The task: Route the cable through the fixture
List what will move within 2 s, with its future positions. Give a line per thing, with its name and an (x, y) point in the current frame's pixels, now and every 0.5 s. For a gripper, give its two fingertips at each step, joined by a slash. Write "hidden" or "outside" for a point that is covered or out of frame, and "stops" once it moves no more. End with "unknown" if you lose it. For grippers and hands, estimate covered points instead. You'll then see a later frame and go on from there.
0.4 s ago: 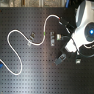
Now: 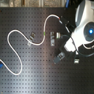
robot's right gripper: (72, 38)/(72, 37) (72, 34)/(72, 34) (73, 33)/(74, 32) (75, 32)/(76, 32) (72, 32)/(73, 32)

